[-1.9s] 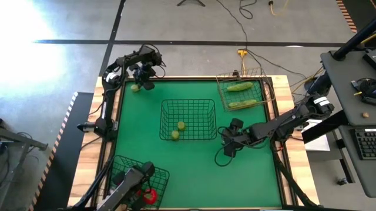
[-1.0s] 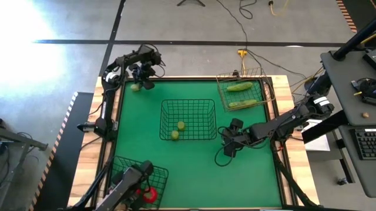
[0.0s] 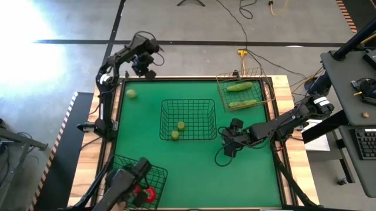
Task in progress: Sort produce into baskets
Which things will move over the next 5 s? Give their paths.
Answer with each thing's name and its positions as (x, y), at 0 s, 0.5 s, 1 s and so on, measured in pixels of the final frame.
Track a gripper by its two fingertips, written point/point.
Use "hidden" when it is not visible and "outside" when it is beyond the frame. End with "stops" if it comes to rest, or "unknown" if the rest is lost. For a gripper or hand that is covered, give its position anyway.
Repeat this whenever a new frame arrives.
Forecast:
red tomato: (132, 189) (132, 189) (132, 189) (133, 187) (134, 185) (136, 184) stops
red tomato: (149, 195) (149, 195) (149, 195) (149, 193) (150, 190) (153, 187) stops
robot's left gripper: (138, 77)/(139, 78) (134, 83)/(135, 84) (132, 105)/(132, 105) (126, 99)/(126, 99) (126, 97)/(126, 97) (136, 94)/(136, 94) (136, 93)/(140, 92) (133, 90)/(145, 91) (134, 88)/(145, 90) (140, 91)/(150, 94) (141, 90)/(152, 91)
robot's right gripper: (222, 143)/(226, 130) (223, 146)/(226, 133) (223, 149)/(226, 135) (223, 151)/(226, 137) stops

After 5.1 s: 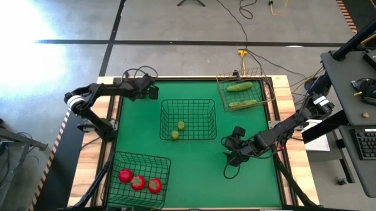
pale green brussels sprout: hidden hidden hidden (168, 96) (192, 121) hidden (191, 127) stops
robot's left gripper: (140, 92)/(150, 93) (140, 91)/(150, 90) (146, 91)/(151, 91) (169, 97)/(172, 99) (193, 121)/(197, 124) (190, 122)/(195, 124) (191, 120)/(199, 126) (188, 124)/(192, 132) (173, 124)/(175, 131) (153, 114)/(155, 120) (149, 114)/(149, 121)
robot's right gripper: (223, 152)/(226, 138) (223, 152)/(226, 138) (223, 152)/(226, 138) (222, 153)/(225, 139) (227, 161)/(230, 147) (234, 171)/(236, 156) (237, 177)/(236, 161) (219, 157)/(219, 141) (213, 146)/(210, 129) (225, 124)/(226, 109) (238, 130)/(238, 115)

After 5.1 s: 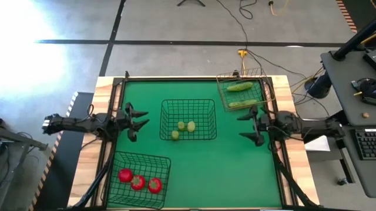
robot's left gripper: (149, 114)/(150, 120) (149, 116)/(149, 122) (150, 123)/(149, 129) stops
robot's right gripper: (239, 133)/(237, 119) (238, 126)/(237, 123) (236, 123)/(236, 123) stops

